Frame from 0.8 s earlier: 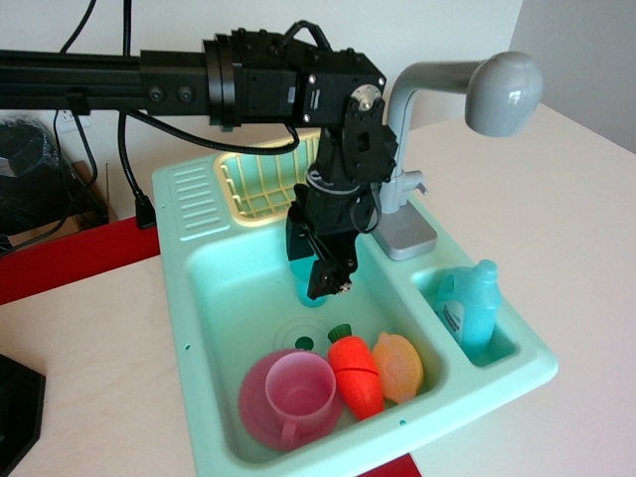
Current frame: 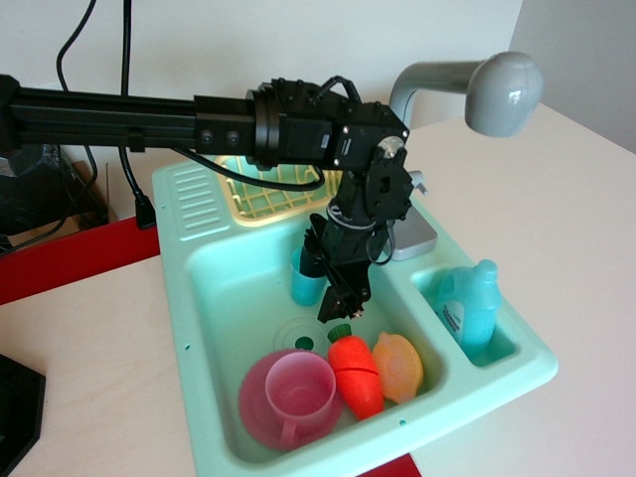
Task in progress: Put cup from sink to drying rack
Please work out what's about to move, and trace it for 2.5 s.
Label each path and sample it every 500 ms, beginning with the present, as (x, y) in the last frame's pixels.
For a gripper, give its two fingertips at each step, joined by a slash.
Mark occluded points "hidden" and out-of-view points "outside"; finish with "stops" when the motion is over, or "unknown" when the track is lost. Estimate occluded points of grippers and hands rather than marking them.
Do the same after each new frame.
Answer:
teal plastic cup: (309, 275) (305, 274) (298, 237) (286, 146) (274, 146) (273, 171)
black robot gripper: (323, 320)/(305, 274) (311, 308)/(301, 277) (300, 262)/(294, 241) (291, 167)/(283, 149) (279, 165)/(273, 148) (277, 189)/(272, 173)

